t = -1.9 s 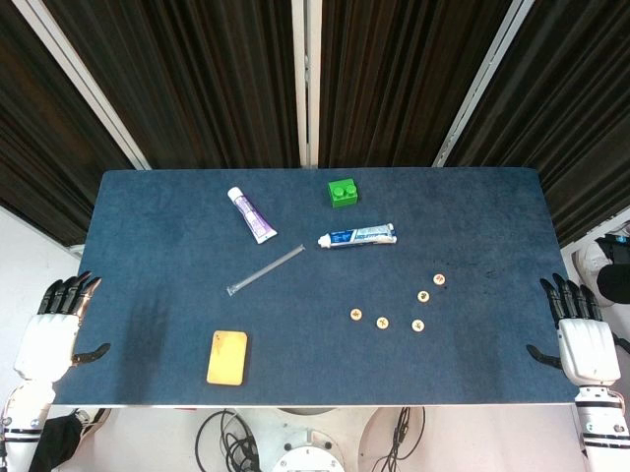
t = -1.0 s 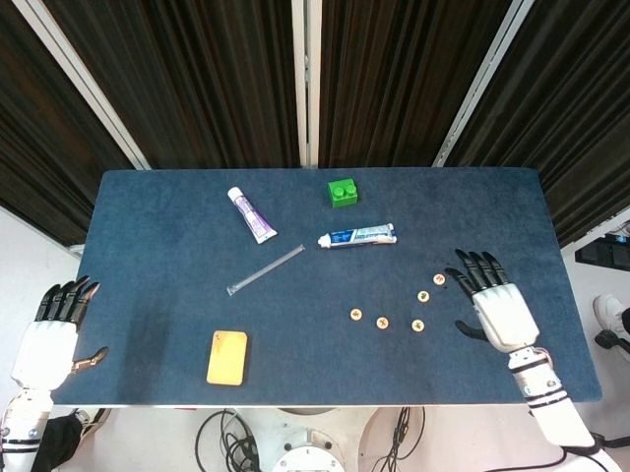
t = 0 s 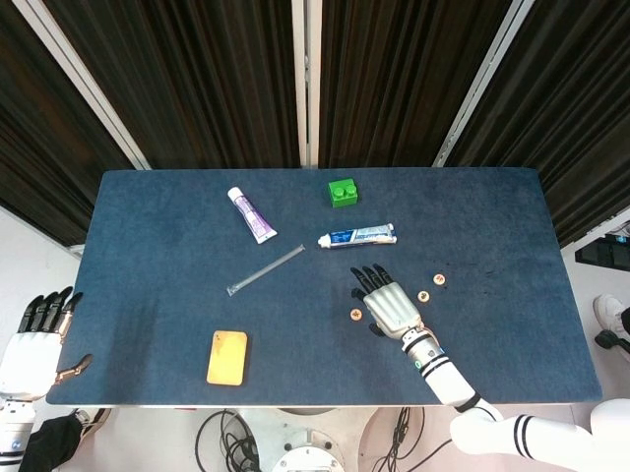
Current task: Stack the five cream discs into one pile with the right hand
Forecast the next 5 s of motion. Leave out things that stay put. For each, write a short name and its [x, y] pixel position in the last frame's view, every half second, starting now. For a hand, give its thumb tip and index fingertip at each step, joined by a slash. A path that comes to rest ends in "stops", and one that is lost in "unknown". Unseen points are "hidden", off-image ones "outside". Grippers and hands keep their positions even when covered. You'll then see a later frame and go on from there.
cream disc: [356, 315] [356, 314] [356, 313] [361, 312] [377, 319] [383, 322] stops
right robot hand: [370, 325]/[352, 294] [359, 320]/[349, 300] [358, 319]/[351, 305] [363, 318]/[356, 305] [379, 325]/[373, 312] [385, 328]/[379, 315] [385, 329]/[378, 315] [385, 329]/[377, 313] [385, 329]/[375, 311] [410, 327]/[398, 305] [421, 331]/[411, 311]

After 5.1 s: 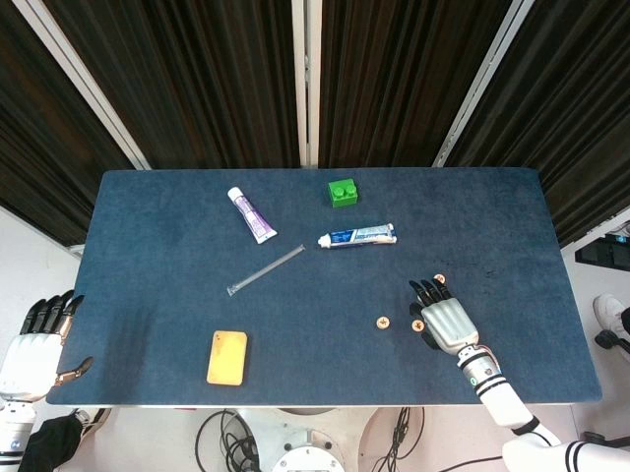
cream disc: [418, 325] [418, 325] [417, 324] [399, 315] [385, 322] stops
right robot hand: [422, 332]/[412, 313] [420, 331]/[413, 318] [419, 329]/[413, 316] [401, 322]/[394, 308] [388, 327]/[380, 314] [387, 327]/[380, 313] [388, 326]/[379, 310] [404, 317]/[392, 294] [426, 305]/[416, 280] [425, 304]/[418, 285] [425, 302]/[421, 287]

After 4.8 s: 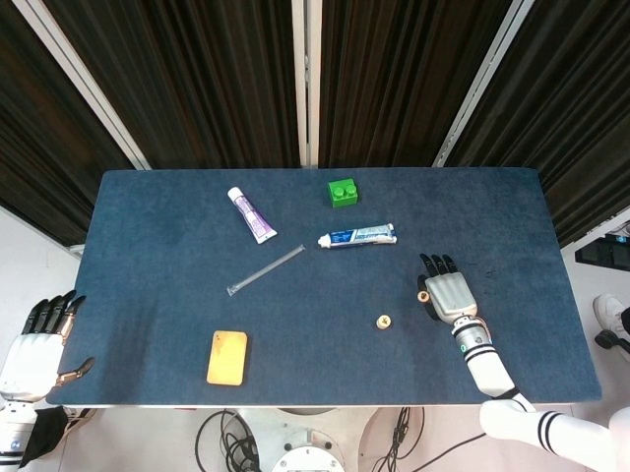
cream disc: [423, 296] [422, 294] [413, 300] [396, 314] [387, 320] stops
right robot hand: [425, 303]/[421, 288] [425, 301]/[421, 286] [416, 306]/[411, 292] [399, 320]/[392, 306] [391, 325]/[382, 312] [390, 325]/[381, 312] [391, 325]/[378, 305] [417, 304]/[405, 280] [441, 289]/[433, 264] [442, 288]/[439, 267] [440, 287]/[438, 272]

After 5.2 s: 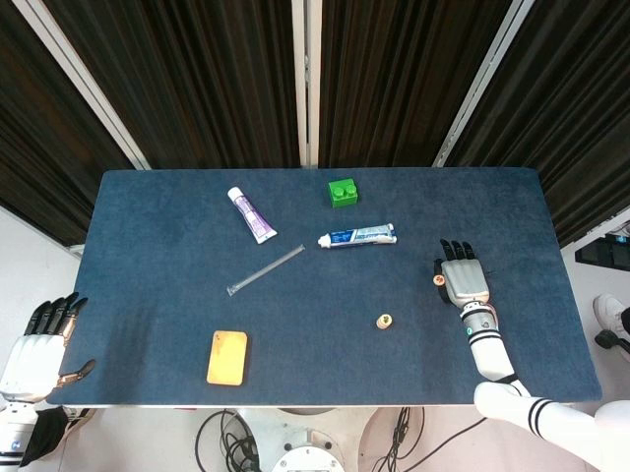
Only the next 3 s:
cream disc: [439, 280] [403, 298] [390, 312] [387, 318] stops
right robot hand: [440, 287]/[437, 272] [405, 305]/[399, 291] [394, 319]/[386, 305] [391, 324]/[382, 311] [391, 325]/[381, 310] [404, 325]/[393, 299] [458, 323]/[451, 265]

